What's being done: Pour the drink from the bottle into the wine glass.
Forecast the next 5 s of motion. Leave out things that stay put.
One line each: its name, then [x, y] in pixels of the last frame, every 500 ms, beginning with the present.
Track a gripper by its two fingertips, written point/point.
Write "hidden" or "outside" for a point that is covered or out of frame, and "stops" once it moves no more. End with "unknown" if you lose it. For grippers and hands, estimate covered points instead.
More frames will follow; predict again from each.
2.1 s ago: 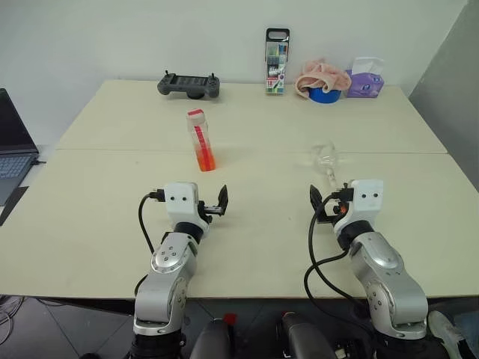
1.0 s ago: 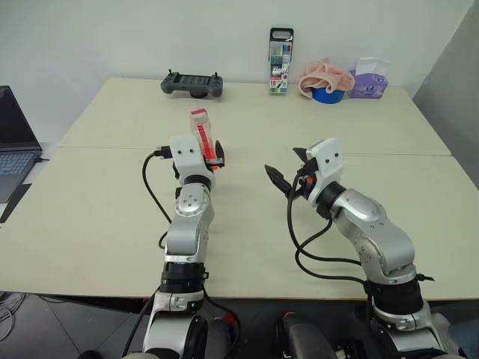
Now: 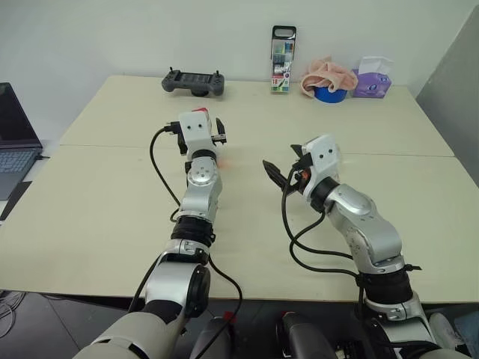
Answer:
clear bottle with orange drink: [207, 138] [208, 138] [230, 142] [261, 159] [276, 174] [284, 182] [287, 186] [286, 187] stops
bottle cap with red tape: [201, 113] [201, 112] [226, 116] [262, 135] [280, 150] [289, 156] [291, 159] [290, 160] stops
left gripper: [183, 121]/[218, 117] [190, 120]/[215, 117] [219, 122]/[240, 123] [253, 142]/[276, 152] [269, 158]/[291, 172] [276, 163]/[298, 179] [279, 164]/[301, 182] stops
right gripper: [263, 160]/[290, 145] [262, 163]/[290, 147] [264, 146]/[293, 128] [260, 143]/[290, 126] [262, 153]/[287, 140] [271, 164]/[289, 147] [276, 168]/[296, 150] [277, 166]/[305, 150] [278, 165]/[314, 150] [273, 166]/[303, 153] [275, 165]/[296, 155]

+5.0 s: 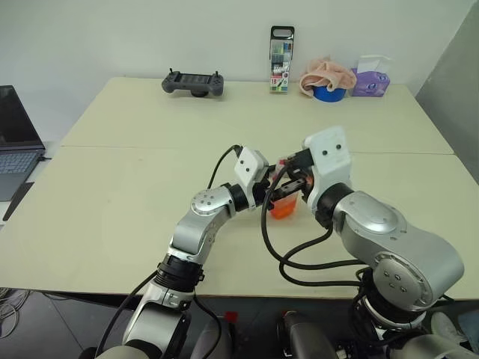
clear bottle with orange drink: [284, 189] [284, 189] [284, 189] [290, 192] [300, 194] [297, 191] stops
bottle cap with red tape: [288, 163] [288, 163] [287, 163] [294, 166] [303, 170] [300, 168] stops
left gripper: [280, 167]/[299, 185] [280, 167]/[299, 185] [280, 167]/[299, 185] [286, 169]/[305, 187] [294, 170]/[314, 190] [291, 169]/[312, 188] stops
right gripper: [275, 165]/[296, 155] [277, 165]/[298, 155] [275, 166]/[296, 156] [283, 172]/[301, 159] [295, 182]/[306, 161] [289, 176]/[303, 151] [280, 166]/[307, 143] [280, 166]/[312, 151] [283, 166]/[309, 157] [285, 171]/[300, 159] [282, 177]/[290, 156]

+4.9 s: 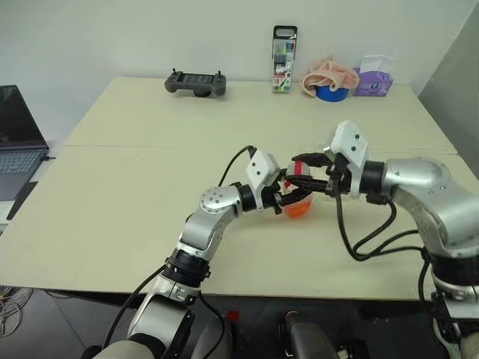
clear bottle with orange drink: [298, 191] [293, 179] [295, 171] [299, 185] [301, 188] [299, 191] [295, 191] [290, 192] [287, 192] [287, 187] [286, 185]
bottle cap with red tape: [299, 169] [293, 157] [295, 149] [299, 159] [303, 161] [303, 164] [299, 165] [296, 166] [293, 168] [290, 162] [290, 162]
left gripper: [292, 170]/[312, 188] [287, 158]/[308, 175] [288, 149]/[309, 168] [296, 162]/[312, 185] [299, 166]/[314, 189] [301, 169]/[314, 193] [297, 170]/[310, 193] [293, 170]/[306, 194] [290, 171]/[302, 194] [288, 165]/[302, 187] [287, 165]/[302, 186]
right gripper: [284, 177]/[291, 159] [277, 174]/[284, 145] [287, 165]/[308, 137] [276, 157]/[307, 138] [280, 159]/[311, 142] [283, 162]/[316, 147] [280, 164]/[313, 149] [278, 166]/[311, 150] [274, 168]/[307, 152] [272, 162]/[305, 150] [274, 162]/[304, 150]

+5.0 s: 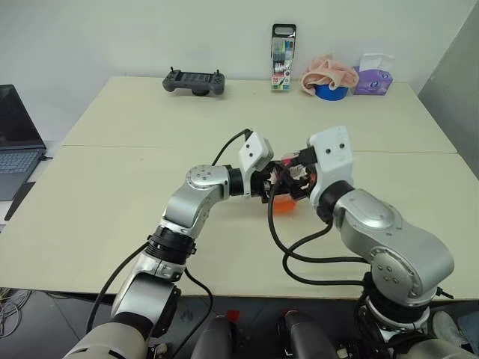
clear bottle with orange drink: [286, 185] [284, 184] [279, 182] [234, 147] [200, 130] [188, 138] [174, 137] stops
bottle cap with red tape: [290, 162] [291, 162] [316, 161] [384, 183] [381, 203] [380, 208] hidden hidden hidden hidden hidden
left gripper: [287, 165]/[302, 186] [286, 163]/[300, 184] [280, 159]/[296, 179] [228, 125]/[249, 136] [189, 110]/[212, 114] [176, 117]/[198, 121] [161, 116]/[182, 118] [159, 116]/[180, 118] [157, 115]/[181, 119] [150, 118]/[185, 125] [156, 134]/[192, 141]
right gripper: [274, 162]/[304, 150] [281, 158]/[301, 152] [305, 158]/[326, 151] [373, 177]/[394, 175] [368, 191]/[394, 192] [363, 164]/[412, 162] [237, 168]/[264, 144] [231, 169]/[259, 145] [233, 174]/[261, 150] [236, 175]/[263, 151] [242, 169]/[270, 147]

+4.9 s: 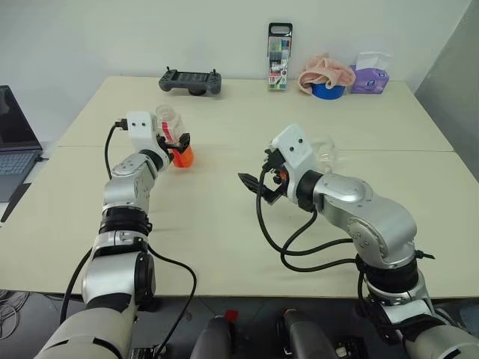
clear wine glass: [327, 168] hidden [327, 168] [327, 168] [321, 158] [314, 146] [277, 132] [239, 123] [252, 143] [261, 159] [259, 159]
left gripper: [152, 126]/[189, 133] [170, 167]/[208, 174] [263, 182]/[285, 204] [269, 190]/[291, 217] [271, 192]/[293, 219] [272, 192]/[294, 219] [231, 183]/[257, 203] [192, 177]/[222, 191] [196, 177]/[225, 192] [201, 177]/[228, 191] [197, 172]/[226, 184]
right gripper: [238, 174]/[265, 150] [260, 153]/[289, 132] [329, 154]/[348, 135] [322, 175]/[336, 154] [316, 170]/[328, 154] [312, 159]/[322, 148] [275, 156]/[284, 147] [238, 158]/[248, 149] [248, 172]/[257, 165] [254, 185]/[266, 178] [253, 193]/[276, 181]

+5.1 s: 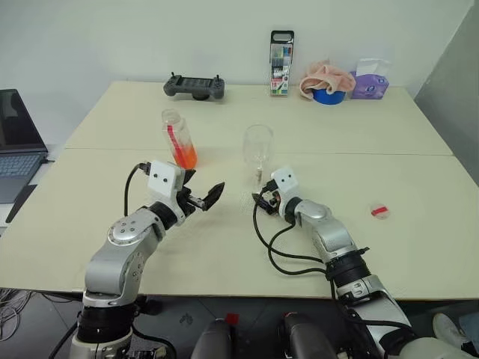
clear bottle with orange drink: [180, 140] [177, 138] [178, 138] [179, 137] [181, 134] [186, 129] [202, 103] [215, 103] [221, 103] [228, 91] [228, 87]
left gripper: [196, 171]/[225, 182] [160, 153]/[195, 160] [156, 136]/[191, 142] [156, 118]/[191, 124] [165, 112]/[194, 117] [174, 109]/[196, 111] [203, 84]/[228, 99] [232, 87]/[231, 111] [242, 91]/[233, 115] [251, 81]/[239, 104] [253, 77]/[241, 101]
right gripper: [252, 194]/[278, 181] [285, 163]/[311, 137] [275, 124]/[298, 90] [263, 121]/[285, 90] [270, 125]/[293, 96] [292, 130]/[319, 102] [290, 173]/[323, 156] [287, 182]/[318, 165] [284, 180]/[316, 164] [283, 173]/[316, 157] [279, 171]/[313, 154]

